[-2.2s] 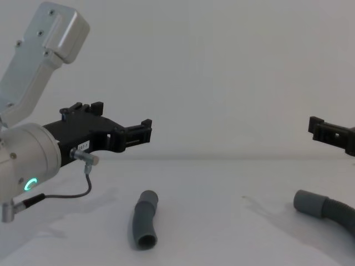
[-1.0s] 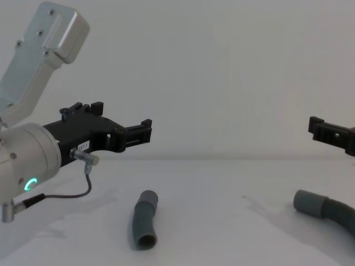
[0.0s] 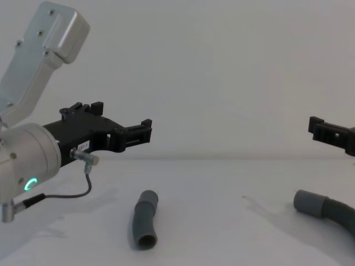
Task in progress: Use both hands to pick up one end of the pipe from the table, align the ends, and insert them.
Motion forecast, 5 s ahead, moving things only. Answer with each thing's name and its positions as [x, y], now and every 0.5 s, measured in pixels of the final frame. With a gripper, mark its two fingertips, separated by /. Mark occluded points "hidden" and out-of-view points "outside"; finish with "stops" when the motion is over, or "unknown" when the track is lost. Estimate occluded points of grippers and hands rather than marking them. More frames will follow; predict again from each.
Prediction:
left gripper: [149, 130]/[99, 109] [156, 145]/[105, 125] [168, 174]/[113, 157] [174, 205]/[117, 191] [176, 221]/[119, 210] [178, 226]/[123, 215] [178, 226]/[130, 216] [172, 224]/[138, 217] [166, 223]/[144, 218] stops
right gripper: [312, 126]/[354, 114] [312, 126]/[354, 114] [312, 126]/[354, 114] [312, 126]/[354, 114] [312, 126]/[354, 114] [312, 126]/[354, 114] [312, 126]/[354, 114] [312, 126]/[354, 114] [312, 126]/[354, 114] [312, 133]/[354, 120] [316, 165]/[354, 152]

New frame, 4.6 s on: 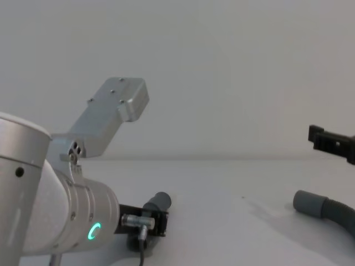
gray hose with white connector: [149, 217] [149, 217] [149, 217] [149, 217] [149, 217] [149, 217] [149, 217] [149, 217] [149, 217] [149, 212] [155, 188]
gray hose with socket end: [332, 211] [332, 211] [332, 211] [332, 211] [332, 211] [332, 211] [332, 211] [331, 211] [330, 210] [330, 210] [327, 195]
left gripper: [165, 223]/[145, 218] [165, 223]/[145, 218] [165, 223]/[145, 218] [165, 223]/[145, 218] [165, 223]/[145, 218] [165, 223]/[145, 218] [165, 223]/[145, 218] [165, 223]/[145, 218] [165, 223]/[145, 218] [165, 218]/[145, 213] [169, 196]/[150, 190]
right gripper: [312, 135]/[354, 122] [317, 172]/[354, 160] [325, 201]/[354, 190] [339, 213]/[354, 201] [328, 216]/[354, 204] [319, 218]/[354, 206] [323, 220]/[354, 208] [330, 221]/[353, 210] [334, 220]/[353, 211] [333, 220]/[352, 211] [332, 205]/[350, 196]

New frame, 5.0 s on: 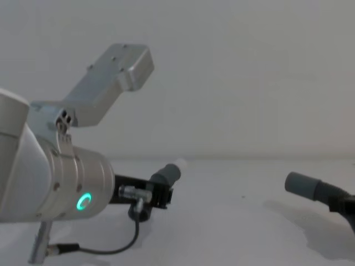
gray hose with white connector: [155, 188] [161, 167] [160, 164] [166, 165] [172, 165] [179, 166] [191, 165] [197, 168] [202, 170] [202, 170] [201, 178]
gray hose with socket end: [327, 195] [333, 178] [333, 178] [334, 180] [335, 182] [336, 183] [334, 181] [332, 178] [329, 173] [325, 172] [324, 171]
left gripper: [169, 196]/[150, 190] [172, 175]/[156, 168] [166, 173]/[154, 163] [169, 175]/[157, 161] [173, 176]/[160, 160] [176, 178]/[163, 158] [188, 177]/[174, 157] [195, 181]/[180, 161] [200, 183]/[185, 163] [202, 184]/[186, 163] [202, 194]/[185, 172]
right gripper: [332, 205]/[350, 196] [344, 190]/[354, 181] [348, 190]/[354, 181] [350, 192]/[354, 182] [352, 194]/[354, 184] [354, 196]/[354, 185] [353, 194]/[354, 183] [352, 192]/[354, 181] [348, 188]/[354, 178] [342, 187]/[352, 177] [341, 186]/[352, 176]

